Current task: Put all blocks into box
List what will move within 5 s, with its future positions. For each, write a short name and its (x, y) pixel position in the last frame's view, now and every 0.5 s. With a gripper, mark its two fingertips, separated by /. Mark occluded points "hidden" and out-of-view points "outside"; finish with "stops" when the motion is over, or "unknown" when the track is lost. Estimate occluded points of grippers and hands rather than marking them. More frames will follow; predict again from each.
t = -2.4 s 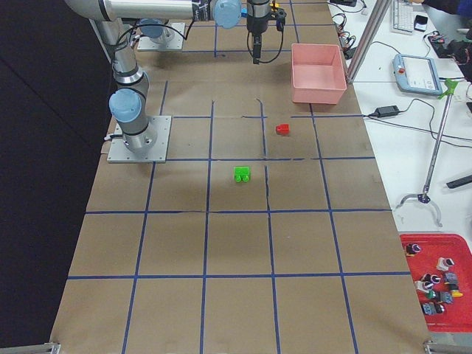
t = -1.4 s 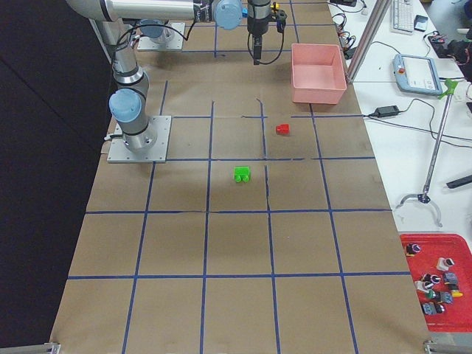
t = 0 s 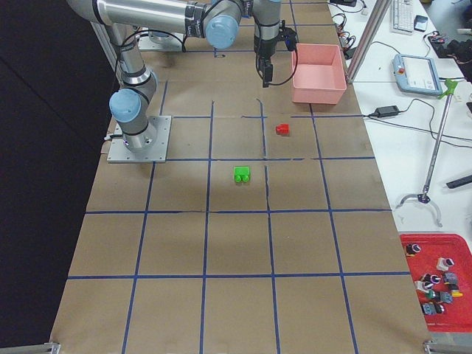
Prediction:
green block: (242, 174) (242, 174) (242, 174) (242, 174) (242, 174) (242, 174) (242, 174) (242, 174) (242, 174) (244, 173) (262, 158)
robot's left gripper: outside outside outside outside (249, 4)/(246, 10) (250, 9)/(247, 17) (249, 11)/(246, 18) (247, 14)/(244, 20) (247, 12)/(245, 17) (255, 2)/(253, 7) outside
robot's right gripper: (262, 72)/(266, 88) (261, 90)/(267, 107) (263, 104)/(270, 122) (260, 137)/(264, 155) (252, 154)/(254, 172) (247, 160)/(249, 177) (244, 163)/(245, 181) (241, 166)/(242, 184) (239, 167)/(240, 184) (240, 170)/(240, 182) (249, 170)/(251, 182)

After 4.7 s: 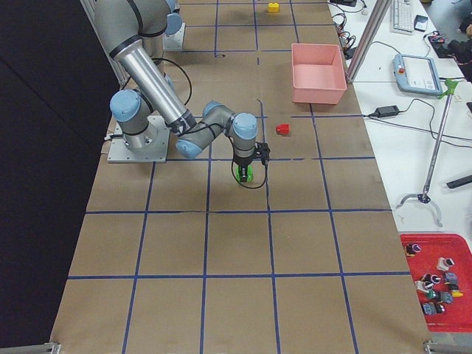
green block: (244, 173) (272, 149) (300, 124) (313, 104) (315, 88) (317, 72) (315, 65) (310, 69) (305, 74) hidden hidden
blue block: hidden hidden (305, 11) (307, 21) (310, 38) (314, 55) (316, 64) (316, 64) (316, 64) hidden hidden
robot's left gripper: outside/(260, 2) outside (297, 3)/(300, 8) (315, 28)/(319, 34) (317, 43)/(321, 48) (317, 37)/(324, 45) (311, 14)/(318, 22) outside outside outside outside/(277, 6)
robot's right gripper: (242, 170)/(242, 182) (258, 166)/(260, 178) (296, 127)/(303, 138) (321, 92)/(331, 101) (325, 69)/(335, 77) (320, 63)/(330, 70) (313, 56)/(321, 64) (312, 51)/(324, 62) (315, 56)/(328, 67) (313, 83)/(321, 97) (295, 105)/(298, 120)

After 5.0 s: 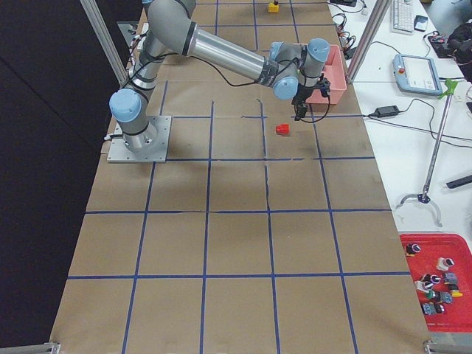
red block: (282, 129) (282, 129) (282, 129) (282, 129) (282, 129) (282, 129) (285, 127) (293, 122) (318, 102) (321, 73) (324, 56)
yellow block: (274, 7) (274, 7) (274, 7) hidden hidden hidden (315, 18) (320, 49) hidden hidden (318, 75)
robot's left gripper: outside/(276, 6) (274, 4)/(273, 11) (272, 7)/(272, 12) (275, 2)/(275, 7) outside outside (311, 20)/(313, 26) (317, 48)/(319, 54) (318, 42)/(322, 51) (311, 11)/(314, 19) outside
robot's right gripper: (294, 106)/(297, 121) (287, 117)/(289, 132) (280, 122)/(281, 137) (283, 123)/(284, 137) (286, 123)/(286, 136) (282, 126)/(282, 136) (280, 128)/(280, 134) (291, 123)/(291, 129) (315, 104)/(317, 110) (321, 75)/(324, 80) (322, 52)/(326, 57)

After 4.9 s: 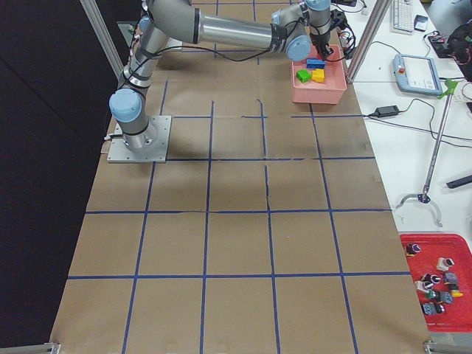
red block: (324, 52) (324, 67) (324, 82) stops
robot's left gripper: outside/(290, 0) outside outside stops
robot's right gripper: (321, 55)/(325, 60) (323, 49)/(330, 56) (321, 47)/(333, 58) (314, 51)/(325, 64) (281, 44)/(289, 60) (247, 44)/(249, 60) (239, 57)/(240, 71) (239, 57)/(240, 71) (240, 57)/(241, 71) (247, 55)/(249, 69) (247, 54)/(249, 67)

